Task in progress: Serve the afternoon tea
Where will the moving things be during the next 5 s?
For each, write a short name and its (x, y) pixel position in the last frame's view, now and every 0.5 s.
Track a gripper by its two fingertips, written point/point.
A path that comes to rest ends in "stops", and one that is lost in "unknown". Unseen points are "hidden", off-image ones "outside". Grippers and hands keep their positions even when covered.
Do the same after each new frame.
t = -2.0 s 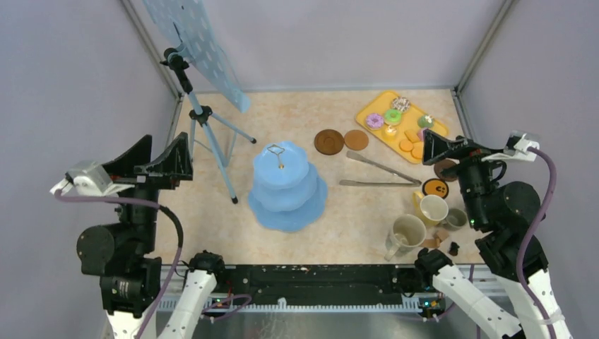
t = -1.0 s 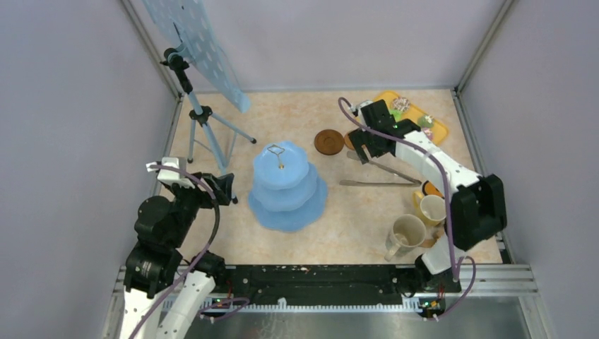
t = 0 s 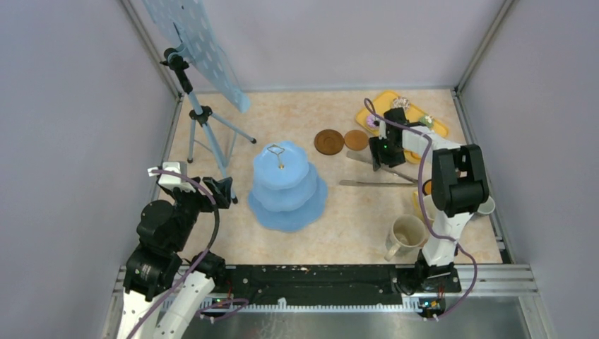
metal tongs: (379, 174) (367, 174) (360, 176) (360, 176) (360, 176) (357, 178) (348, 185) (345, 185) (346, 184) (347, 186) (354, 180)
robot's right gripper: (375, 169)/(388, 167) (370, 169)/(377, 170) (358, 168)/(372, 173) (352, 183)/(371, 186) (358, 175)/(378, 176) (354, 182)/(373, 184) (340, 190)/(360, 192) (337, 192)/(361, 190) (336, 189)/(359, 185) (341, 191)/(359, 189) (346, 184)/(361, 182)

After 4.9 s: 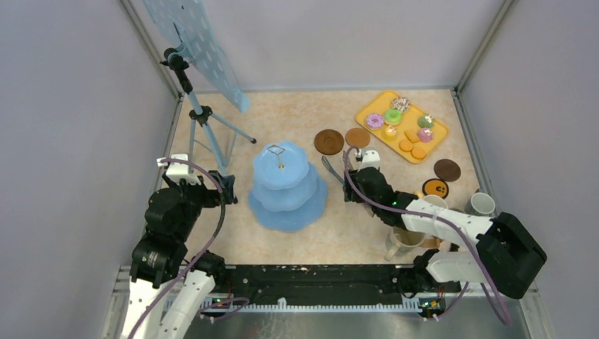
metal tongs: (353, 183) (366, 159) (397, 137) (402, 130) (402, 127) (400, 126) (398, 125) (399, 122) (386, 137) (363, 181) (346, 185)
green donut: (393, 117) (393, 117) (393, 117) (393, 117) (393, 117) (391, 116) (389, 115) (390, 113) (372, 118) (342, 159) (321, 159)
robot's right gripper: (345, 186)/(360, 184) (360, 161)/(376, 160) (393, 140)/(408, 143) (398, 132)/(412, 134) (399, 131)/(412, 133) (394, 130)/(408, 132) (392, 129)/(406, 131) (394, 127)/(405, 128) (389, 135)/(399, 135) (361, 185)/(371, 183) (344, 189)/(352, 184)

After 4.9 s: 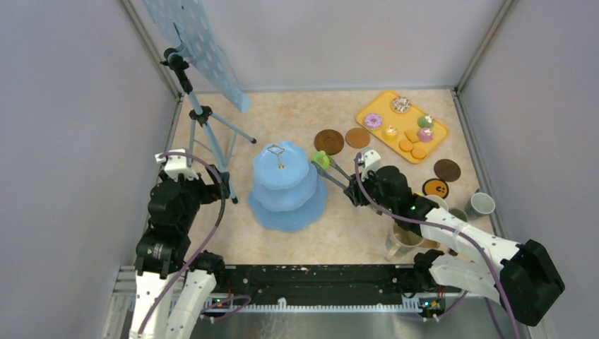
metal tongs: (347, 184) (331, 188) (324, 190) (322, 190) (322, 190) (327, 191) (345, 195) (380, 171) (404, 124) (406, 117) (405, 113)
robot's right gripper: (346, 189)/(354, 184) (333, 195)/(341, 189) (326, 198)/(333, 191) (324, 199)/(333, 190) (324, 196)/(334, 187) (328, 200)/(339, 190) (338, 202)/(350, 194) (374, 177)/(387, 176) (399, 124)/(413, 127) (402, 118)/(417, 122) (398, 113)/(412, 117)

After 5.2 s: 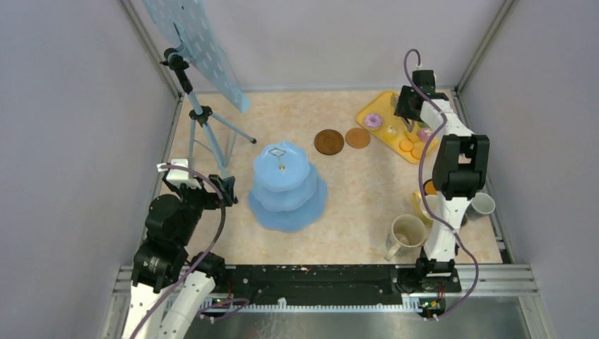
metal tongs: (404, 112) (393, 129) (377, 169) (345, 207) (312, 227) (297, 221) (294, 219) (308, 222) (338, 215) (379, 181) (387, 131)
white chocolate-striped donut: (401, 104) (383, 111) (358, 148) (318, 195) (280, 220) (268, 211) stops
robot's right gripper: (398, 115)/(411, 118) (404, 115)/(413, 116) (369, 178)/(378, 177) (345, 224)/(353, 220) (309, 229)/(315, 223) (295, 221)/(303, 214) (294, 223)/(304, 213) (302, 227)/(312, 216) (333, 235)/(344, 227) (375, 184)/(389, 184) (382, 126)/(396, 126)

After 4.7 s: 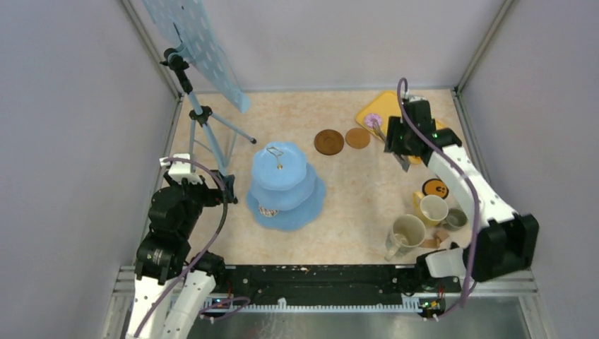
metal tongs: (393, 144) (382, 119) (378, 123) (377, 130) (380, 129) (385, 123) (366, 176) (348, 215) (331, 218) (323, 217) (323, 217)
purple donut: (373, 121) (373, 121) hidden hidden hidden (377, 108) (351, 162) (328, 202) (312, 205) (305, 207) (302, 208)
robot's right gripper: (387, 147)/(402, 148) (378, 122)/(393, 122) (374, 129)/(389, 128) (374, 135)/(388, 135) (375, 137)/(389, 136) (389, 117)/(400, 118) (370, 181)/(380, 180) (347, 221)/(356, 217) (325, 220)/(335, 215) (319, 222)/(329, 215) (318, 224)/(331, 215)

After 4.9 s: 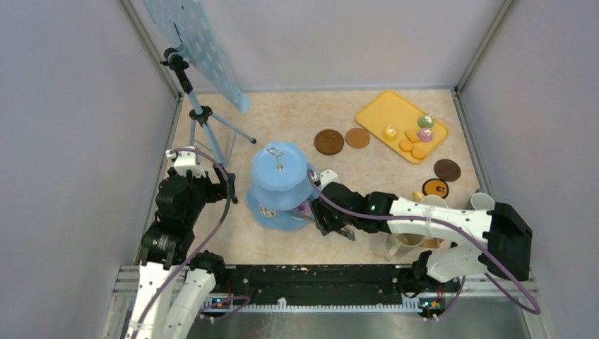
metal tongs: (322, 217) (337, 212) (371, 197) (396, 150) (396, 138) (394, 136) (383, 136) (342, 170) (336, 173) (331, 176) (339, 167)
small yellow cake: (390, 132) (390, 132) (390, 132) hidden hidden hidden (366, 116) (316, 154) (311, 155) (306, 157) hidden
robot's right gripper: (317, 224)/(331, 215) (327, 222)/(341, 213) (363, 212)/(379, 207) (395, 146)/(413, 147) (388, 143)/(403, 143) (390, 141)/(398, 141) (388, 133)/(396, 133) (341, 175)/(347, 172) (332, 179)/(337, 177) (324, 184)/(333, 179) (330, 179)/(342, 174)

